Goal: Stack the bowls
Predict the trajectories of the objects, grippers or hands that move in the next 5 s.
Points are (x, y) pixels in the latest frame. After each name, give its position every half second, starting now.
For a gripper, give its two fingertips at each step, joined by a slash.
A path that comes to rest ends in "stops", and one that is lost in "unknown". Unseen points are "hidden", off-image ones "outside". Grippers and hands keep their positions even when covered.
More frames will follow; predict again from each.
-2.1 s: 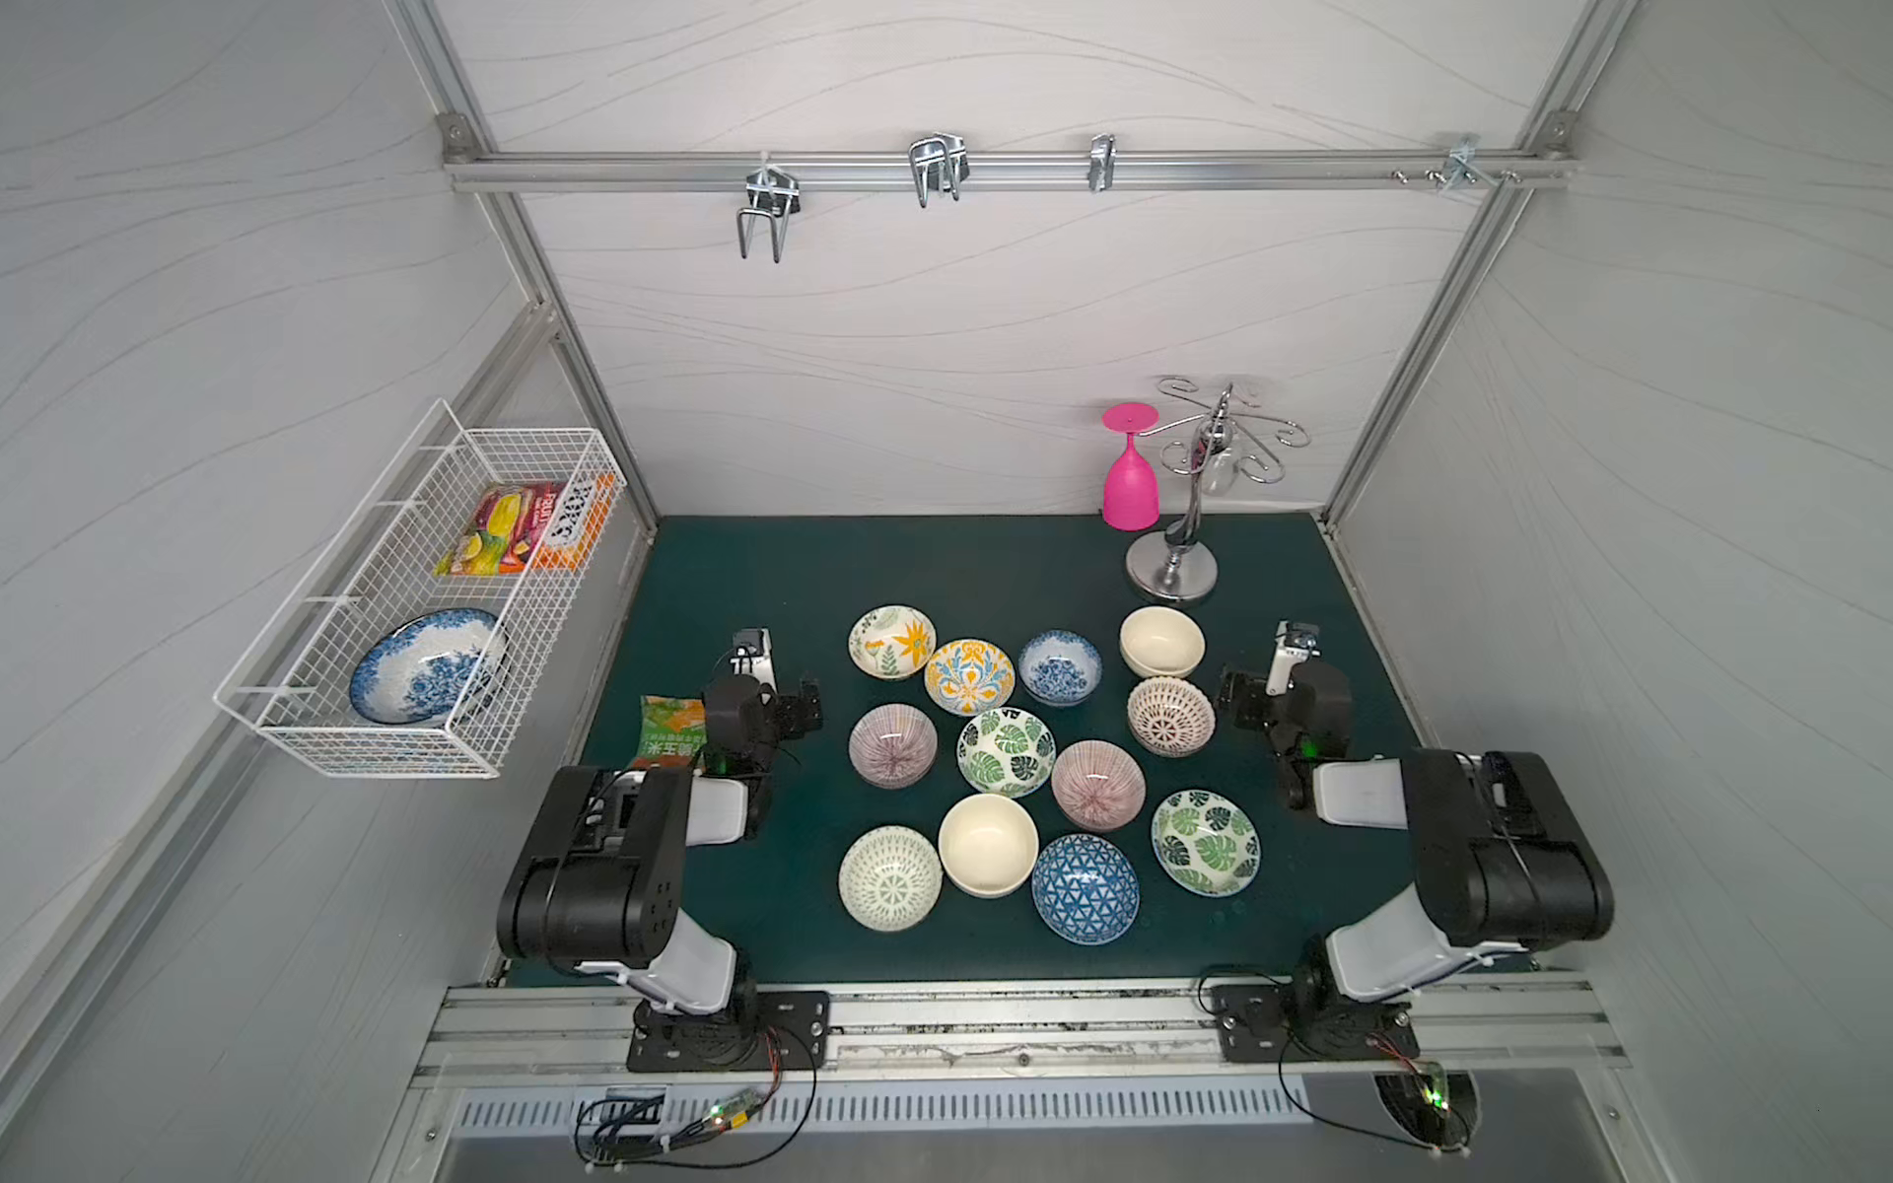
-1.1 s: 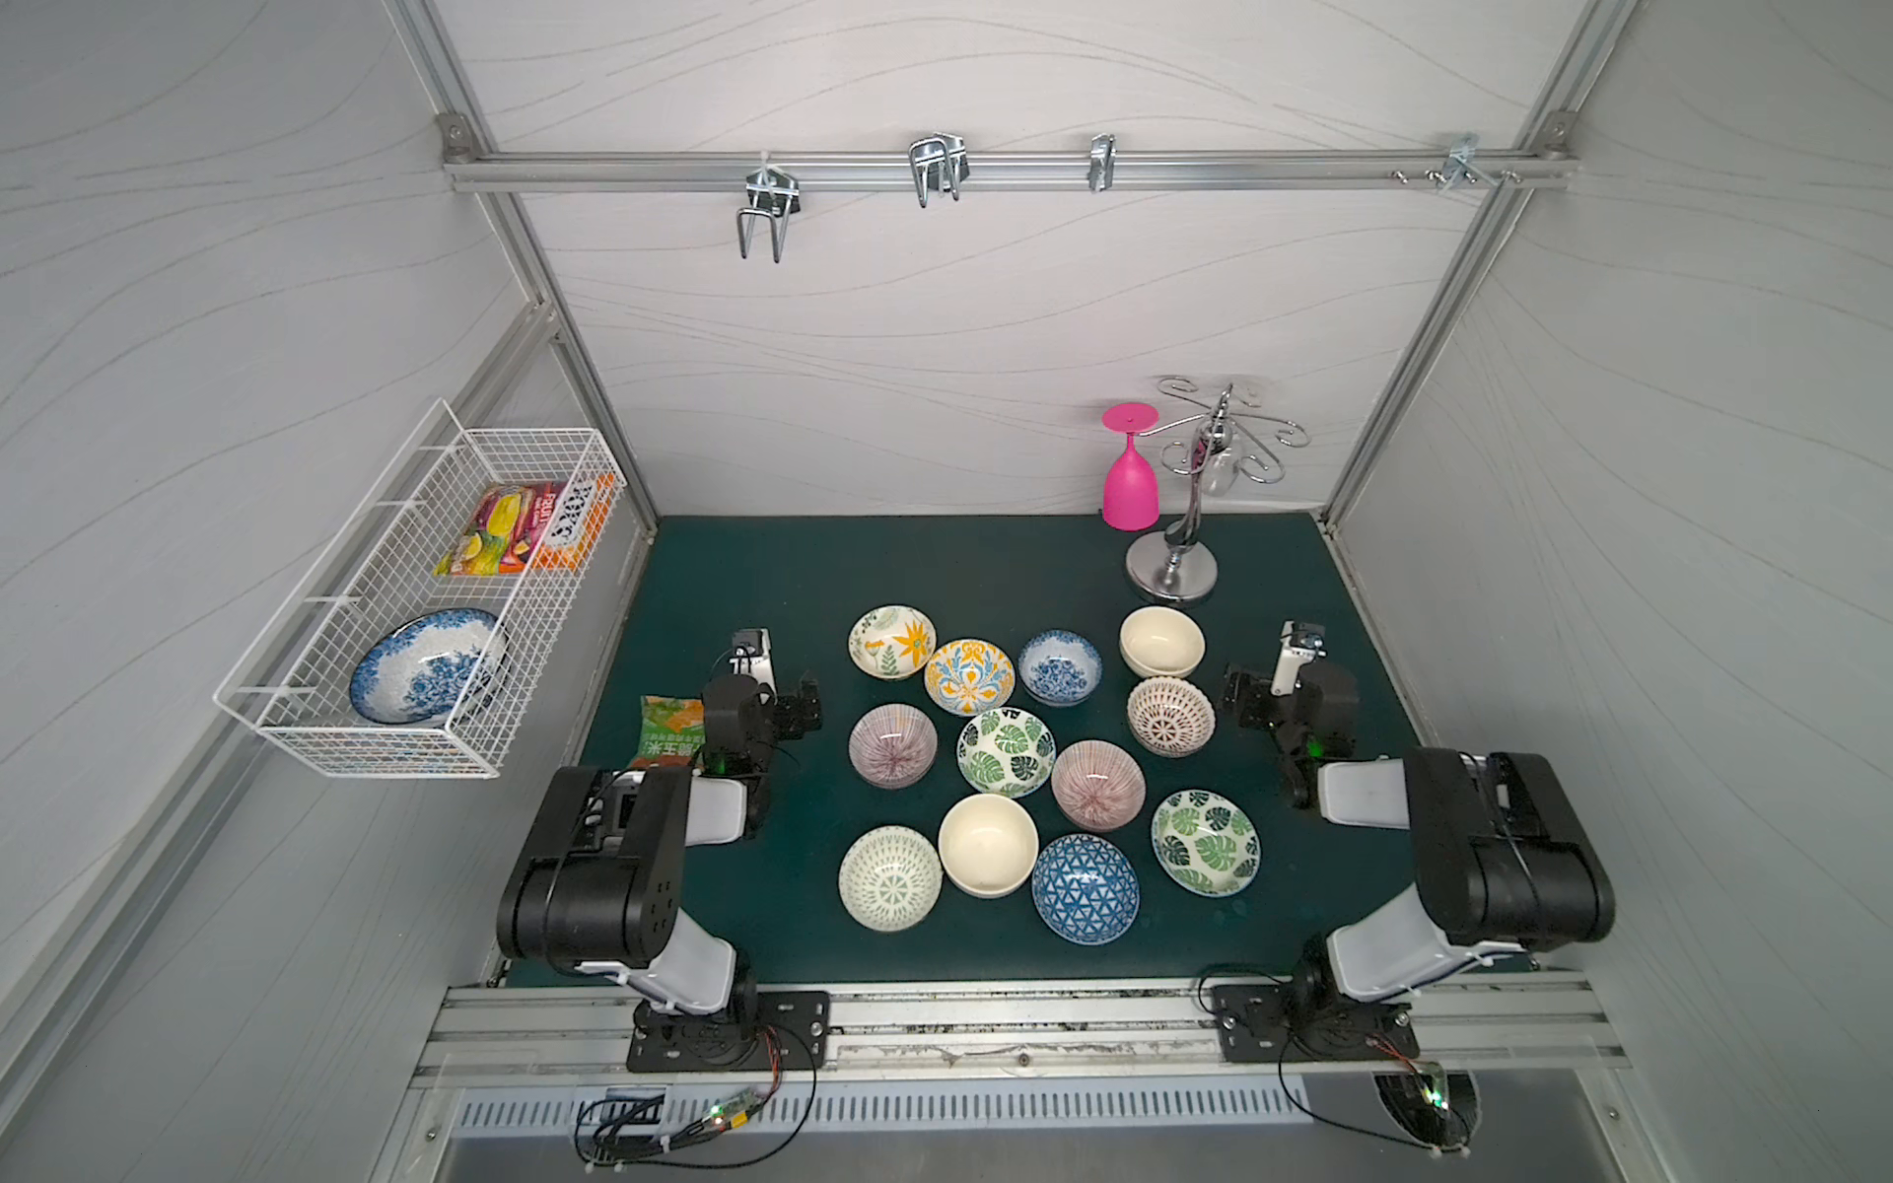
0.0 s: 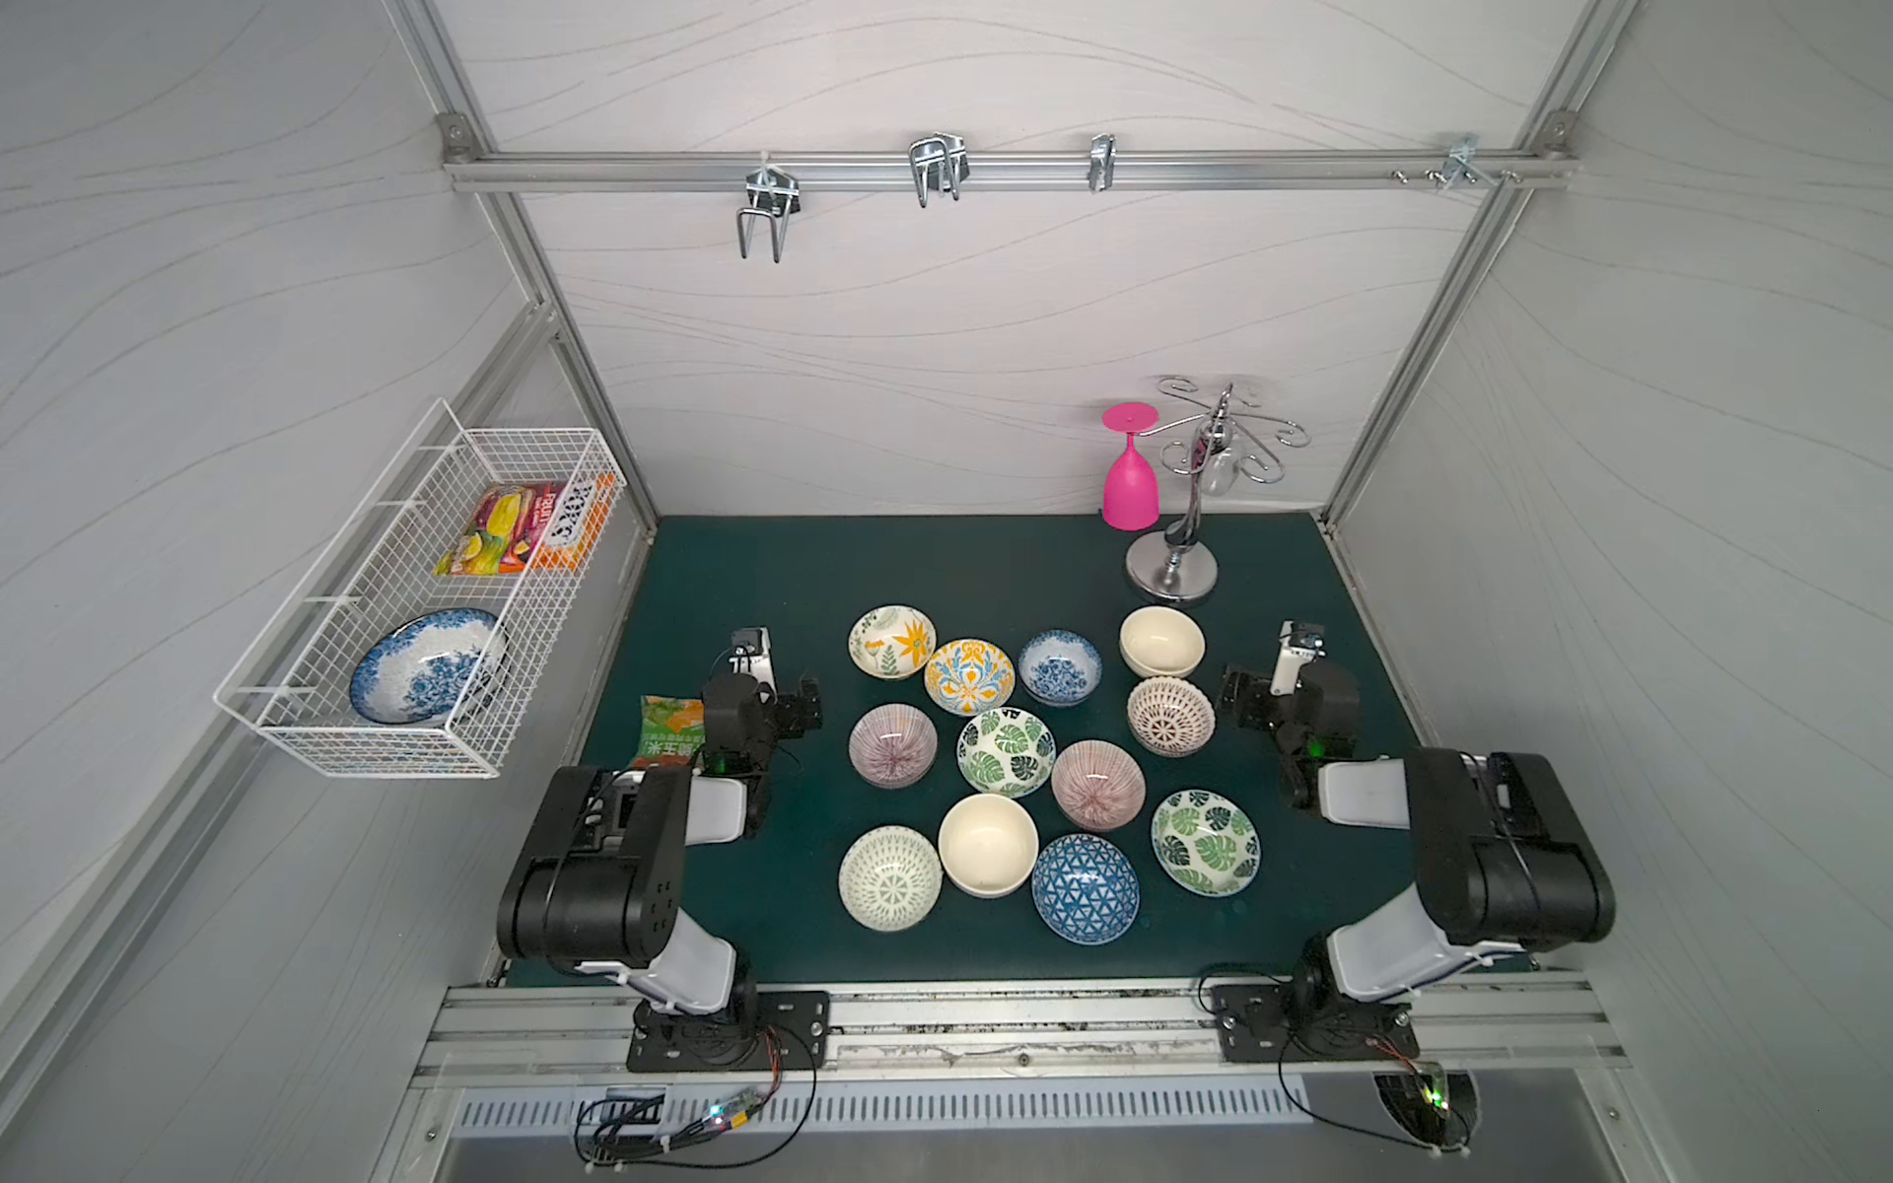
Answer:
robot's left gripper: (739, 678)/(809, 673) (729, 675)/(801, 666) (678, 653)/(755, 614) (748, 742)/(827, 706) (764, 738)/(839, 701) (778, 722)/(846, 683) stops
robot's right gripper: (1226, 666)/(1293, 676) (1238, 647)/(1309, 657) (1277, 581)/(1344, 614) (1123, 624)/(1185, 642) (1005, 622)/(1055, 621) (957, 624)/(992, 615) (955, 648)/(983, 638) (961, 652)/(988, 641) (968, 652)/(996, 643) stops

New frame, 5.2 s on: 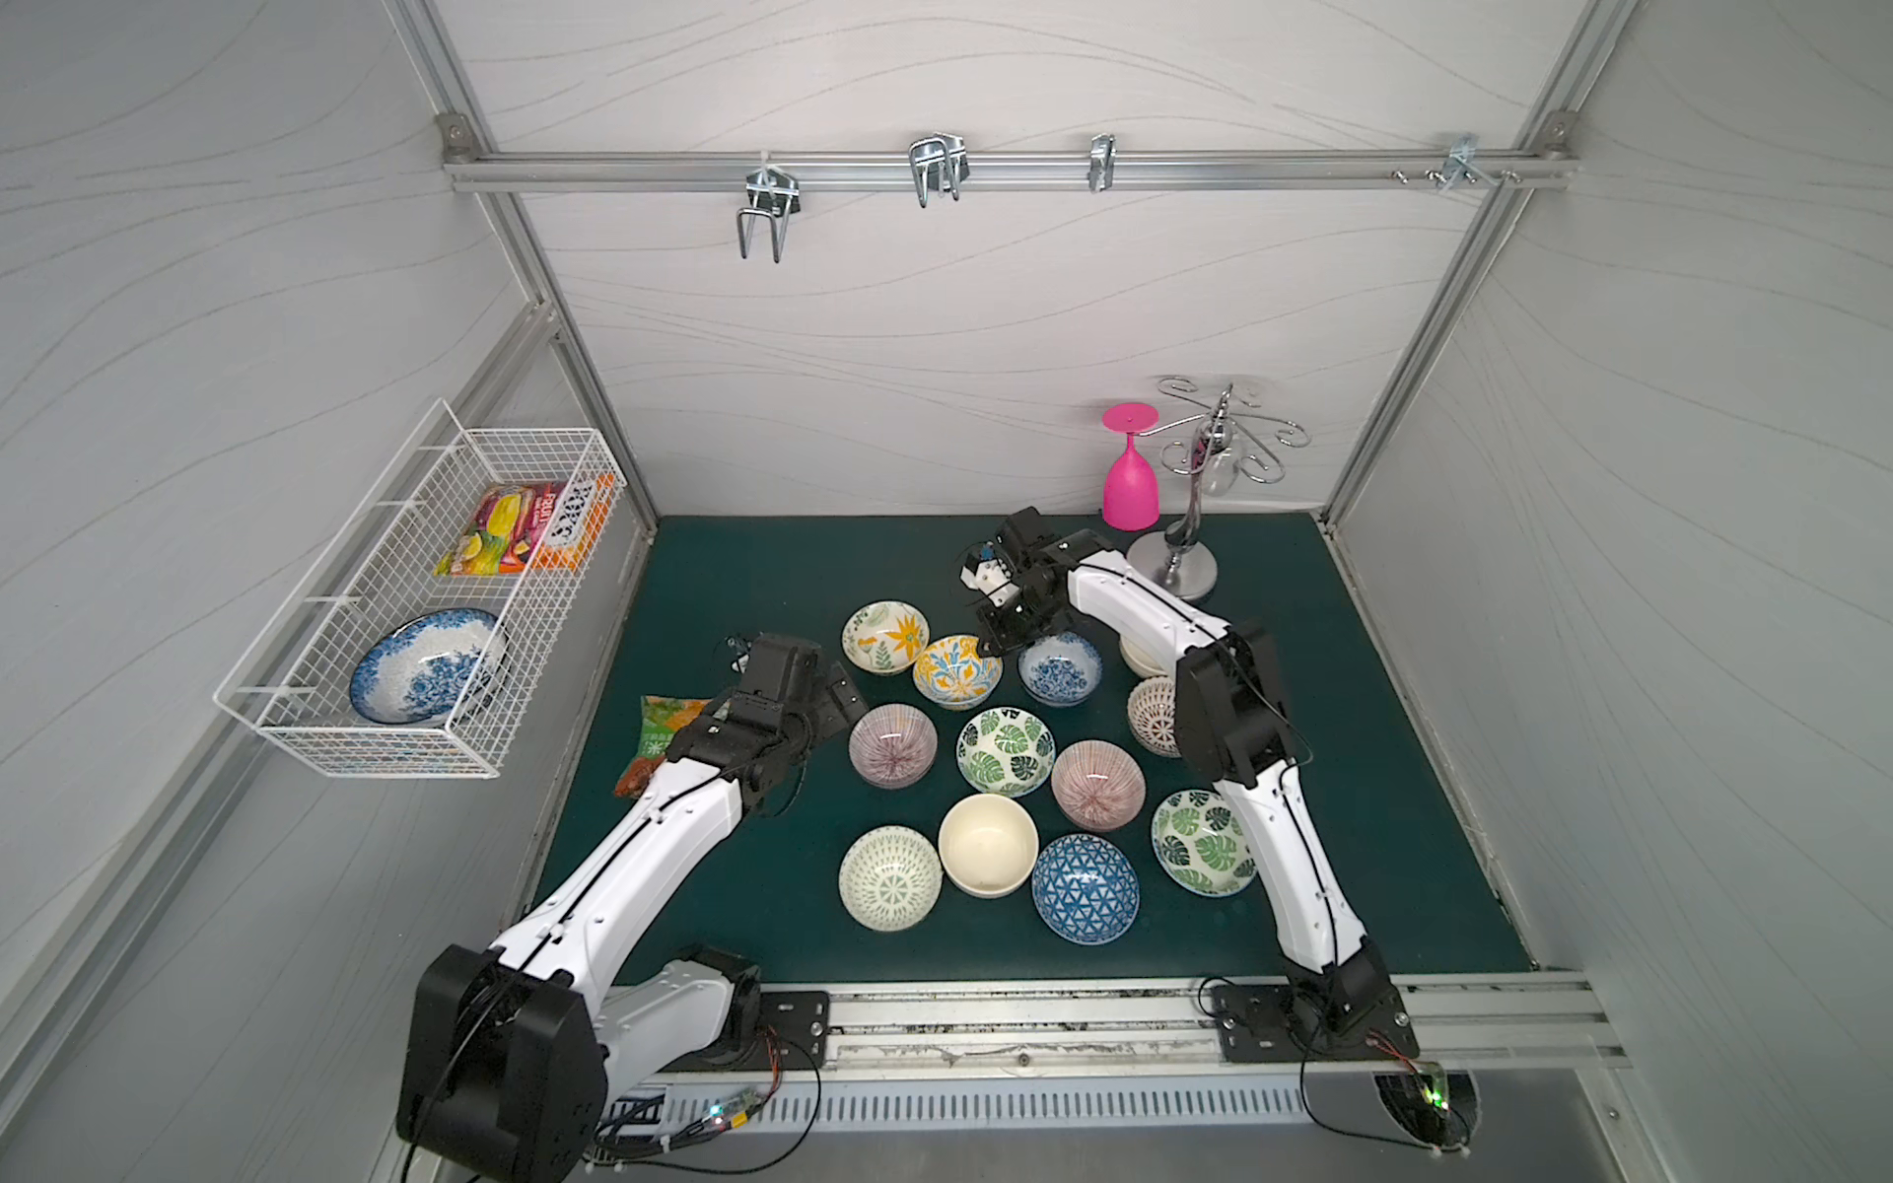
robot's left gripper: (784, 730)/(848, 688) (778, 737)/(841, 693) (779, 738)/(842, 693) (788, 708)/(849, 664) (793, 693)/(843, 655) (805, 687)/(851, 652) (822, 669)/(861, 638) (833, 658)/(859, 638) (849, 636)/(852, 633) (817, 660)/(820, 656) (812, 666)/(815, 663)
robot's right gripper: (979, 652)/(982, 651) (979, 646)/(982, 645) (981, 630)/(984, 630) (980, 612)/(1035, 606) (1056, 569)/(1112, 580) (1061, 566)/(1123, 572) (1096, 573)/(1158, 586) (1065, 579)/(1131, 581) stops

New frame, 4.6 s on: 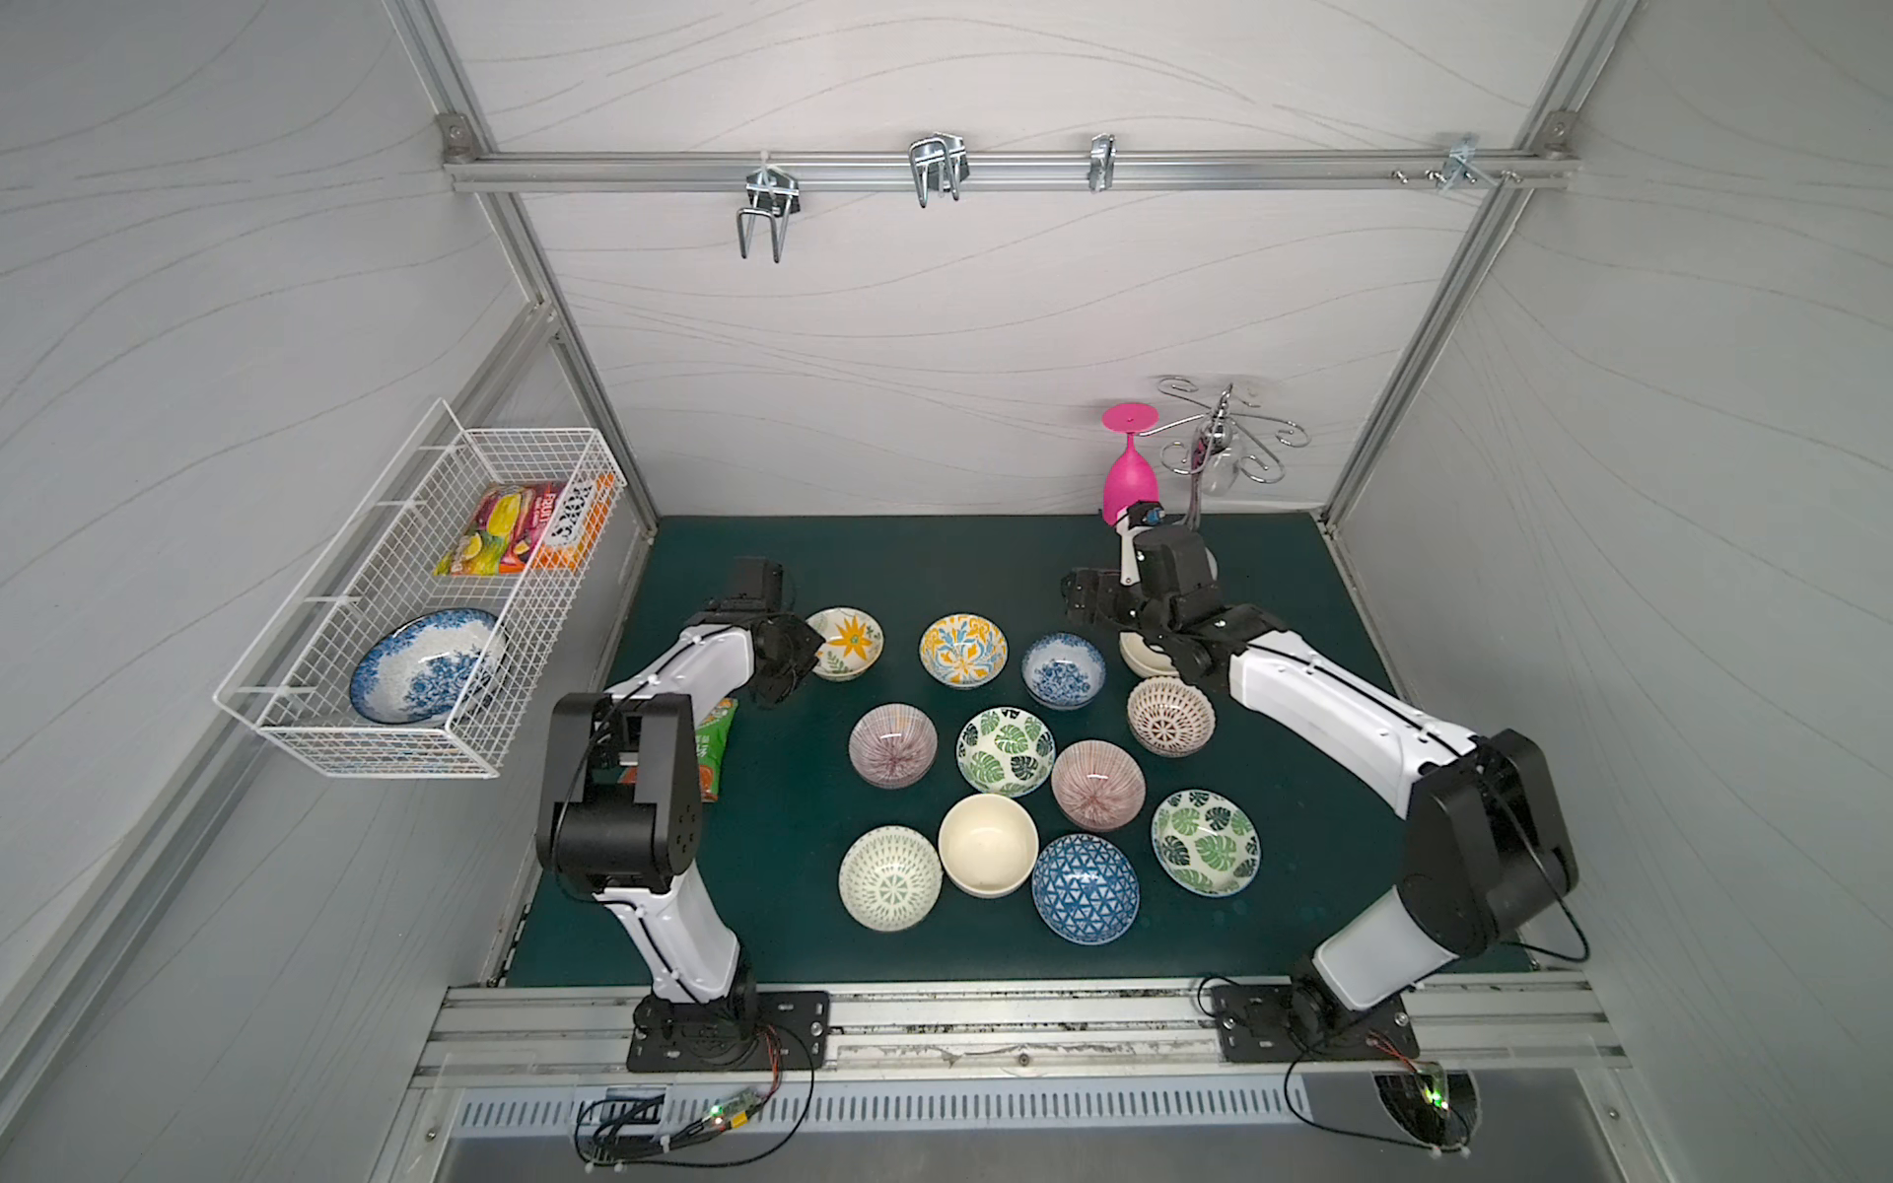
white bowl with orange flower: (840, 642) (871, 626) (942, 632) (960, 635) stops
robot's left gripper: (809, 666)/(812, 663) (829, 653)/(833, 649) (910, 646)/(914, 643) (928, 649)/(931, 647) (934, 661)/(938, 658) (920, 667)/(953, 641) (872, 658)/(932, 622) (841, 711)/(906, 681) (834, 708)/(897, 675) stops
robot's right gripper: (1062, 583)/(1128, 585) (1062, 583)/(1128, 585) (1061, 581)/(1127, 583) (1061, 582)/(1126, 583) (1060, 582)/(1125, 584) (1061, 587)/(1127, 588) (1081, 624)/(1133, 645) (1082, 667)/(1114, 689) (1081, 683)/(1106, 700) (1079, 667)/(1086, 671) (1071, 662)/(1076, 665)

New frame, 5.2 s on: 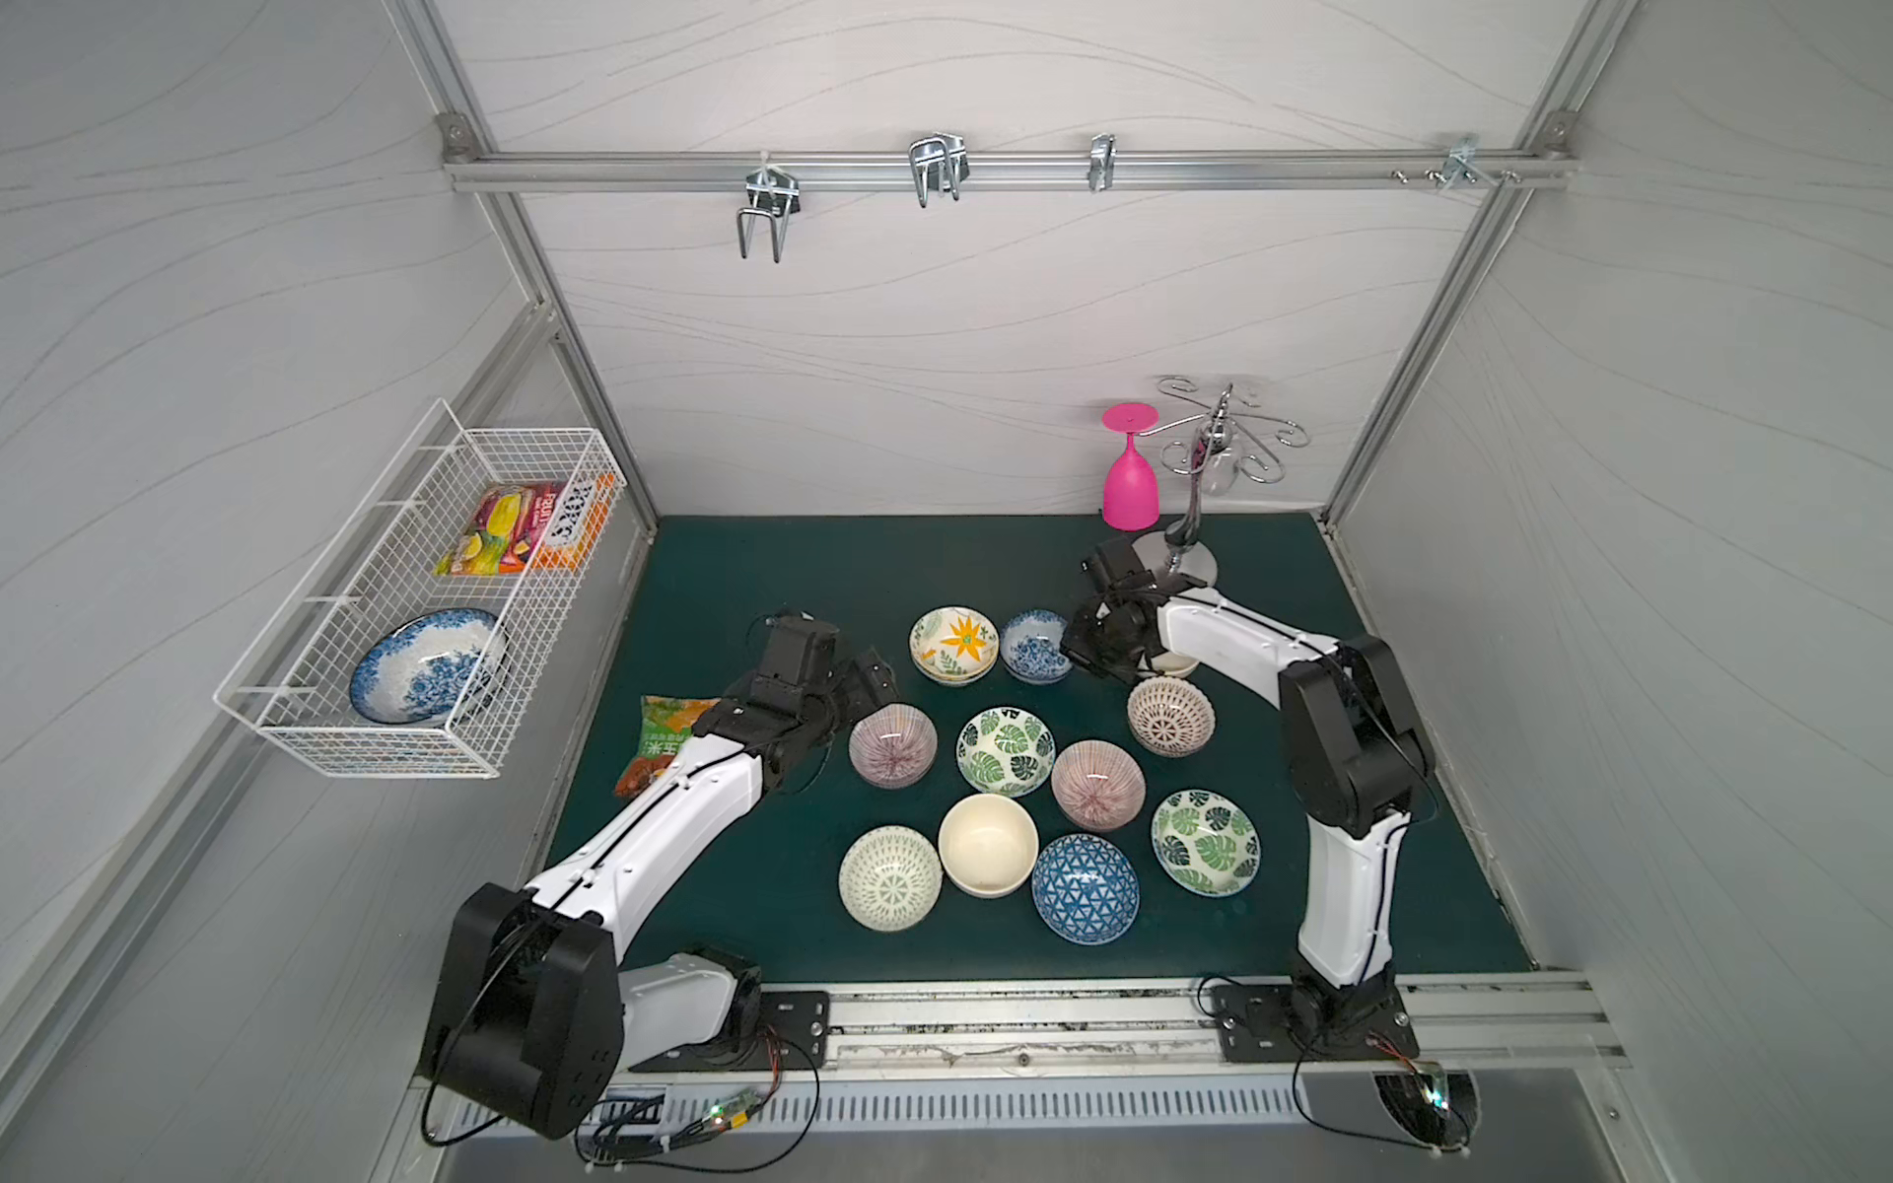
dark blue patterned bowl: (1085, 887) (1085, 887) (1085, 887) (1085, 887) (1085, 887) (1085, 887) (1094, 887) (1115, 887) (1083, 751) (1046, 645) (1040, 628)
robot's left gripper: (828, 707)/(890, 672) (827, 707)/(889, 672) (831, 707)/(892, 672) (853, 737)/(913, 706) (870, 762)/(931, 739) (875, 767)/(936, 747) (871, 766)/(934, 746) (869, 765)/(932, 744) (884, 764)/(946, 749) (895, 755)/(957, 745) (889, 742)/(950, 729)
robot's right gripper: (1069, 660)/(1073, 662) (1060, 653)/(1080, 663) (1061, 628)/(1123, 652) (1128, 757)/(1192, 780) (1131, 878)/(1179, 893) (1123, 884)/(1148, 892) (1126, 890)/(1135, 893) (1161, 899)/(1164, 900) (1123, 763)/(1127, 764) (1084, 653)/(1087, 654) (1078, 627)/(1081, 628)

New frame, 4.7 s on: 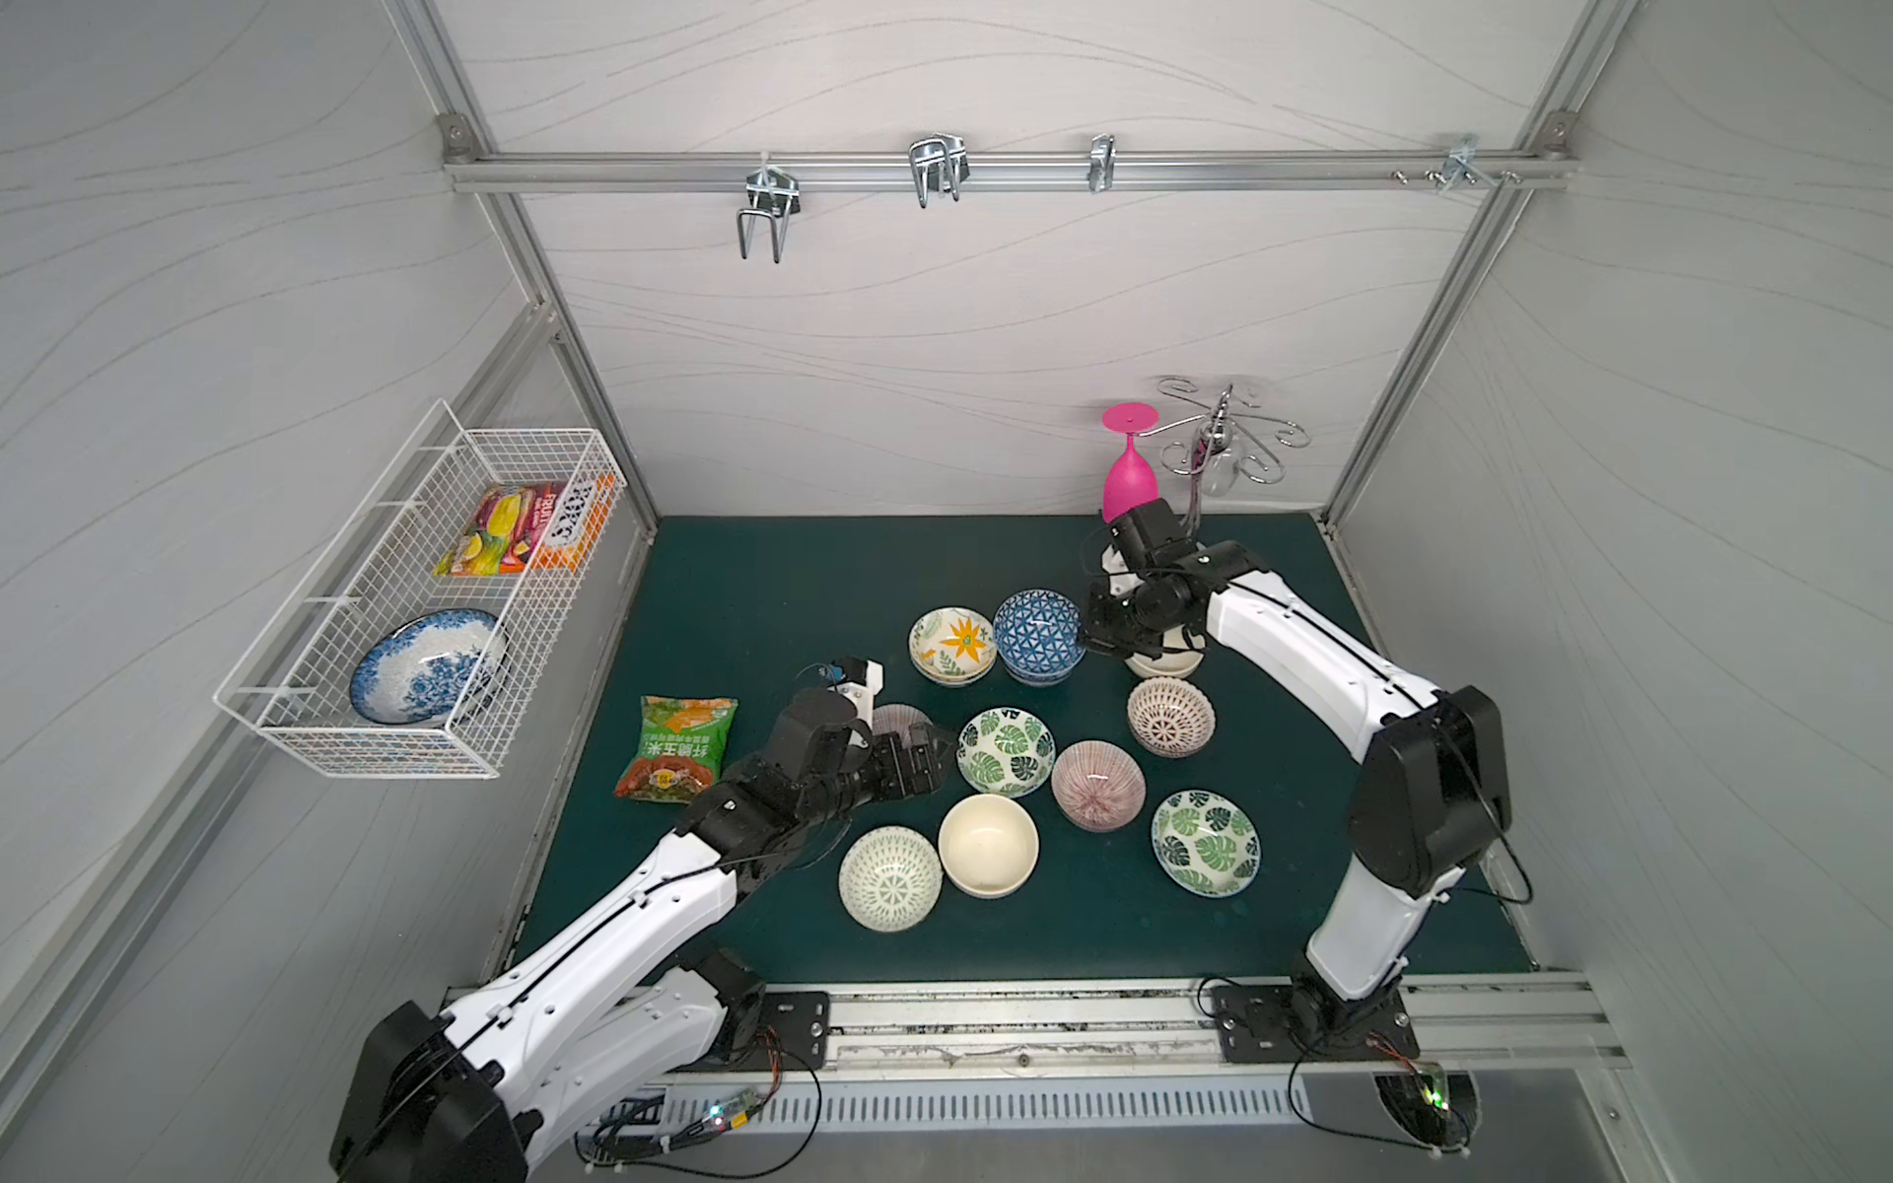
robot's right gripper: (1078, 639)/(1081, 640) (1078, 630)/(1081, 632) (1073, 641)/(1076, 642) (1072, 645)/(1075, 646) (1060, 641)/(1084, 649) (1124, 608)/(1161, 628) (1186, 636)/(1212, 655) (1194, 653)/(1201, 658) (1177, 653)/(1181, 655) (1161, 657)/(1164, 659) (1143, 644)/(1174, 657)

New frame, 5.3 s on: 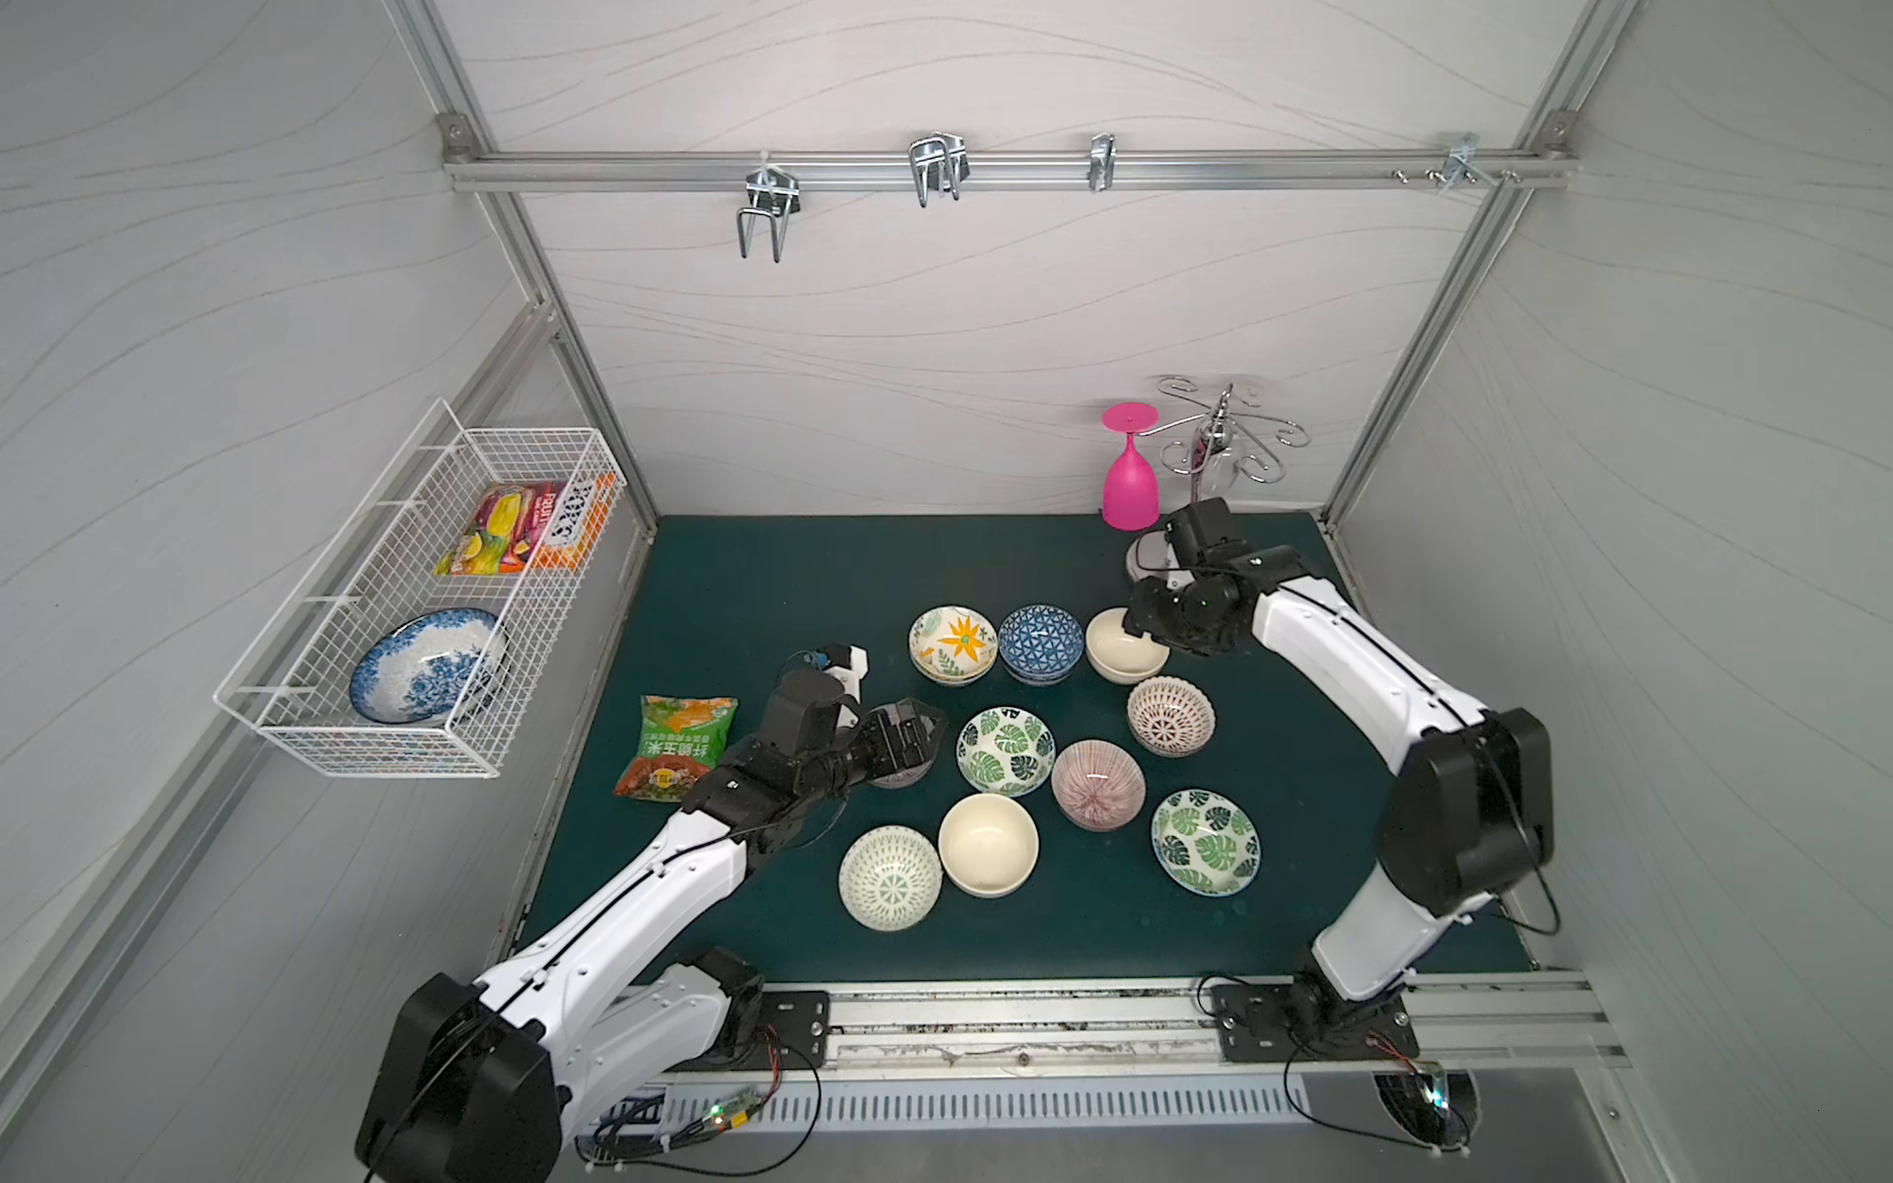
plain cream bowl: (988, 846) (988, 846) (988, 846) (988, 846) (1002, 851) (1041, 799) (1103, 665) (1130, 626) stops
robot's right gripper: (1120, 626)/(1159, 639) (1037, 784)/(1082, 786) (1017, 838)/(1055, 841) (1024, 845)/(1041, 846) (1043, 851)/(1047, 851) (1088, 807)/(1092, 808) (1162, 656)/(1166, 658) (1175, 631)/(1179, 633) stops

